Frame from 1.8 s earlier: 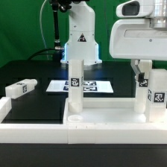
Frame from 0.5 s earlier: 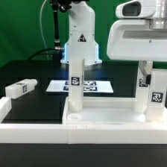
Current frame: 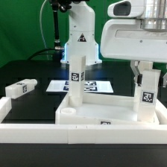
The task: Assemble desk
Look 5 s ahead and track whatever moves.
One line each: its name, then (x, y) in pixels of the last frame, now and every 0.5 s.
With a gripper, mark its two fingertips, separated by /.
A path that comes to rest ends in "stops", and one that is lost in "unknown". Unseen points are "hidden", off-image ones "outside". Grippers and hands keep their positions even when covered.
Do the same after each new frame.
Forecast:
white desk leg: (149, 96) (153, 94) stops
white desk top with attached legs: (108, 110) (112, 111) stops
gripper: (143, 83)/(158, 85) (139, 60)/outside (114, 43)/(148, 43) (109, 46)/(143, 45) (76, 42)/(108, 41) (45, 53)/(74, 52) (33, 59)/(61, 59) (16, 70)/(39, 71) (16, 71)/(39, 72) (4, 78)/(25, 80) (6, 79)/(27, 80)

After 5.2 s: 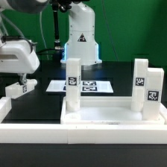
white desk leg: (21, 88) (21, 88) (21, 88) (21, 88) (21, 88) (21, 88) (23, 83) (26, 74) (33, 70) (34, 75) (30, 77)
gripper: (2, 82)/(21, 83) (1, 83)/(20, 84) (3, 88)/(22, 90) (5, 86)/(23, 88) (0, 91)/(19, 94) (5, 92)/(14, 94) (7, 87)/(15, 88) (13, 71)/(23, 72) (20, 68)/(31, 68) (19, 70)/(30, 71) (19, 59)/(32, 60)

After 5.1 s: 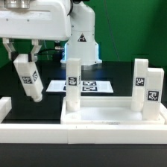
white desk leg: (29, 77) (40, 71) (54, 69) (63, 71) (65, 75) (71, 78) (71, 83) (73, 85) (75, 86) (77, 88) (76, 89)
gripper: (16, 60)/(29, 61) (33, 48)/(47, 48) (41, 47)/(55, 48) (49, 45)/(64, 46) (57, 46)/(72, 47) (63, 49)/(79, 50) (63, 52)/(78, 54) (63, 57)/(78, 58) (66, 57)/(81, 59) (70, 59)/(85, 61) (69, 62)/(84, 64)

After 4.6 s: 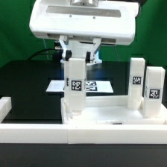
white desk leg: (77, 88) (76, 89) (75, 91) stops
gripper: (70, 59)/(85, 61) (69, 63)/(84, 64) (69, 64)/(83, 66) (55, 60)/(87, 64) (43, 47)/(78, 52) (44, 51)/(78, 55) (52, 59)/(85, 60) (55, 62)/(89, 63) (54, 68)/(87, 70) (67, 70)/(82, 71) (68, 71)/(81, 72)

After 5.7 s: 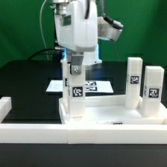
gripper: (72, 71)/(75, 73) (73, 71)/(75, 74) (68, 72)/(82, 78) (62, 74)/(86, 78) (60, 74)/(91, 77) (62, 74)/(95, 76) (65, 75)/(86, 76) (67, 75)/(82, 76) (71, 76)/(83, 78) (75, 75)/(79, 78) (71, 75)/(79, 79)

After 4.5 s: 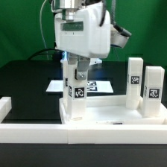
gripper: (75, 75)/(79, 78) (71, 75)/(79, 79) (63, 74)/(87, 79) (59, 74)/(90, 78) (63, 73)/(96, 74) (64, 73)/(91, 74) (70, 73)/(85, 74) (68, 74)/(82, 76) (72, 74)/(81, 76) (76, 74)/(78, 77) (78, 74)/(77, 78)

